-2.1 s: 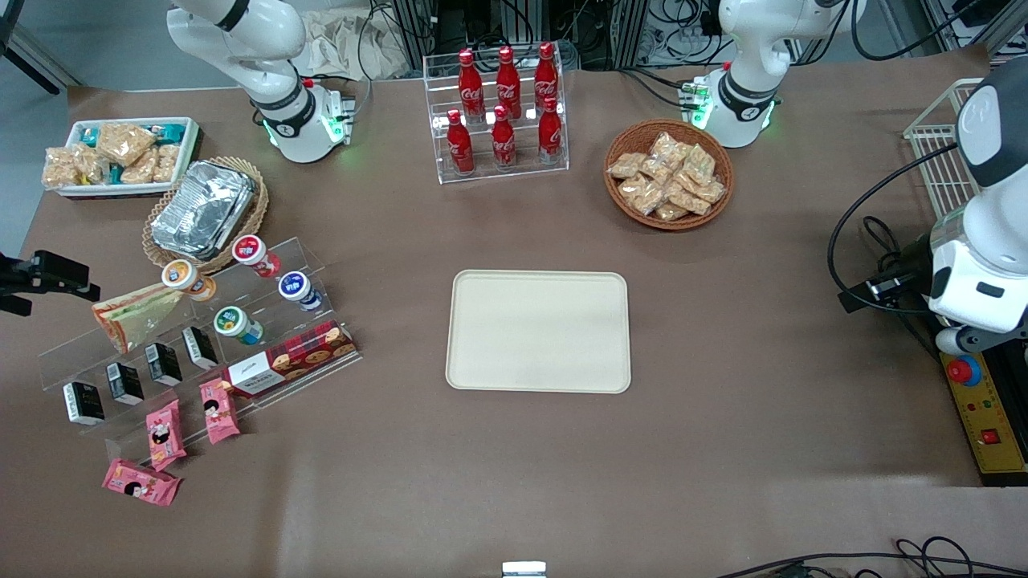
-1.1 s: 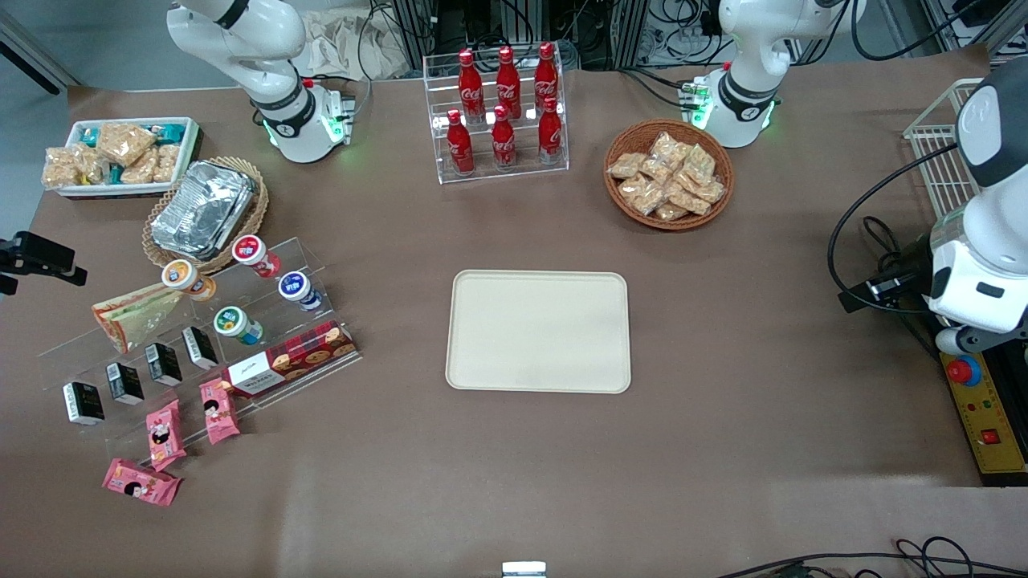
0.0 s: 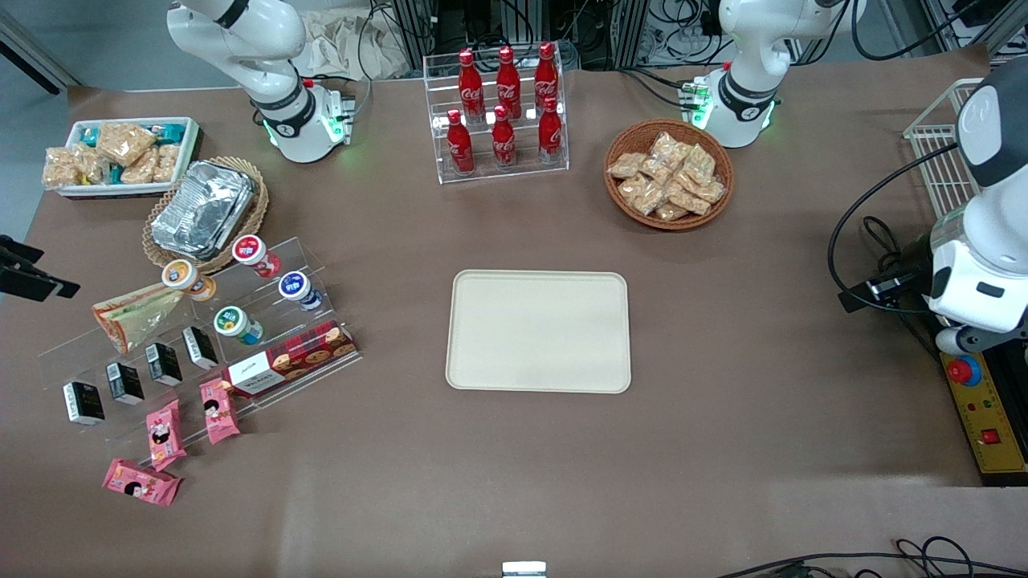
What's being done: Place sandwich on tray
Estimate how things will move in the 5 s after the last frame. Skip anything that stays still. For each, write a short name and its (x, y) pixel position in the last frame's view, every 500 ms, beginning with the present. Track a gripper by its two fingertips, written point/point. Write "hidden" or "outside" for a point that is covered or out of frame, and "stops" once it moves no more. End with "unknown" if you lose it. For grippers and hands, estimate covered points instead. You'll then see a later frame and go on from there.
wrapped triangular sandwich: (135, 313) (135, 313) (135, 313) (135, 313) (135, 313) (135, 313) (135, 313) (135, 313) (134, 314) (107, 312) (101, 305)
gripper: (43, 259)/(75, 291) (46, 275)/(83, 309) (67, 291)/(102, 322) (80, 298)/(116, 328) (86, 302)/(119, 332) (105, 306)/(138, 335) (113, 308)/(142, 331) (117, 314)/(140, 332) (116, 317)/(135, 330) (82, 318)/(104, 329) (67, 311)/(96, 317)

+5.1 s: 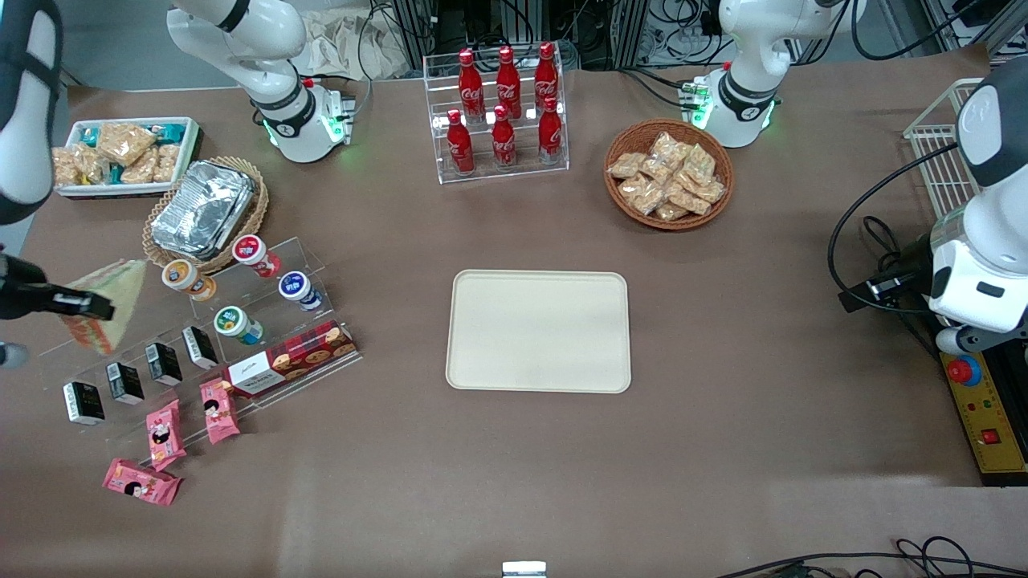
wrapped triangular sandwich: (101, 303) (210, 304) (327, 305) (444, 311) (494, 331) (500, 343) (497, 349) (513, 354) (515, 359) stops
gripper: (80, 310)/(110, 314) (188, 306)/(220, 300) (301, 291)/(328, 272) (440, 307)/(459, 284) (485, 331)/(494, 308) (506, 346)/(511, 323) (501, 363)/(504, 341) (522, 354)/(525, 333) (518, 366)/(521, 344) (523, 375)/(530, 337) (504, 366)/(520, 325)

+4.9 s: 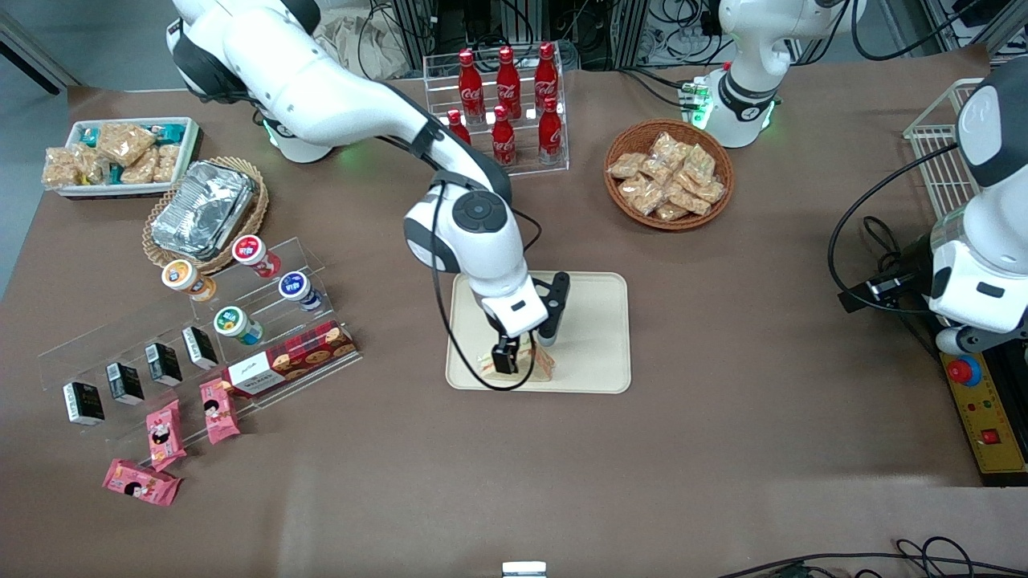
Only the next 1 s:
gripper: (514, 370)/(527, 330) (452, 355)/(478, 313) (336, 326)/(381, 287)

